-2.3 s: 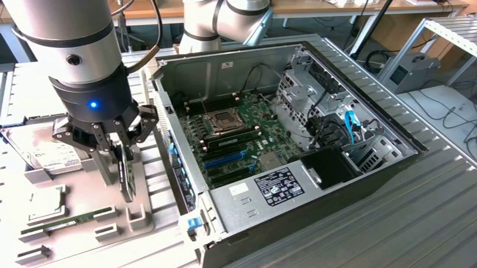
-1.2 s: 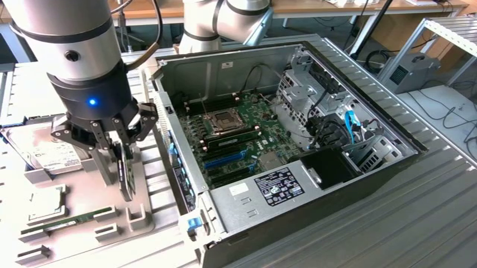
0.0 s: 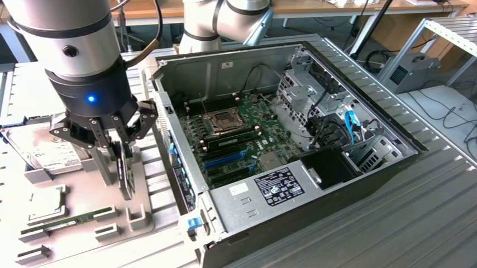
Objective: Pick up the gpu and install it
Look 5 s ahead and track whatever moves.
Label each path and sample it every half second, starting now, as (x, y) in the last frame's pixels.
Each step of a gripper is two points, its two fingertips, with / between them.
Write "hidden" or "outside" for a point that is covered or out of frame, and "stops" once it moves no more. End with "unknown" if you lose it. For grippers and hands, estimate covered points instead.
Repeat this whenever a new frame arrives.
graphics card: (124, 167) (124, 167) (124, 166) (124, 165) (124, 165) (123, 163) (122, 160) (120, 154) (119, 151) stops
gripper: (129, 154)/(118, 156) (129, 153)/(118, 156) (128, 152)/(118, 155) (128, 152)/(117, 154) (128, 151)/(117, 153) (128, 150)/(117, 152) (126, 146)/(115, 148) (124, 139)/(112, 141) (123, 136)/(111, 138) stops

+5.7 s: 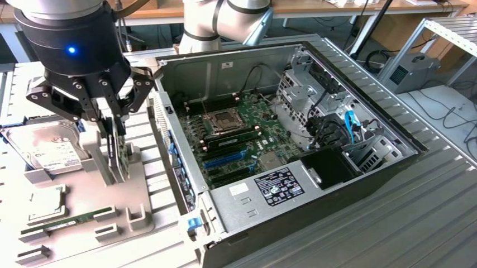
graphics card: (117, 147) (117, 145) (116, 144) (116, 143) (115, 142) (115, 141) (115, 140) (114, 139) stops
gripper: (122, 132)/(109, 134) (121, 131)/(109, 133) (121, 130)/(109, 132) (120, 128)/(108, 130) (120, 127)/(108, 129) (119, 125)/(107, 128) (119, 124)/(106, 126) (119, 123)/(106, 125) stops

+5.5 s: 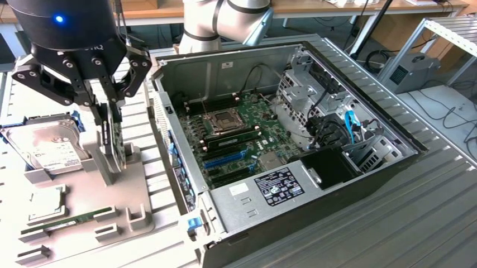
graphics card: (113, 135) (113, 134) (113, 133) (112, 132) (112, 131) (111, 130) (111, 129) (111, 127) stops
gripper: (117, 119)/(105, 121) (117, 118)/(104, 120) (117, 117)/(104, 119) (116, 116)/(103, 118) (116, 115)/(103, 117) (116, 113)/(102, 116) (115, 111)/(101, 114) (114, 110)/(101, 112) stops

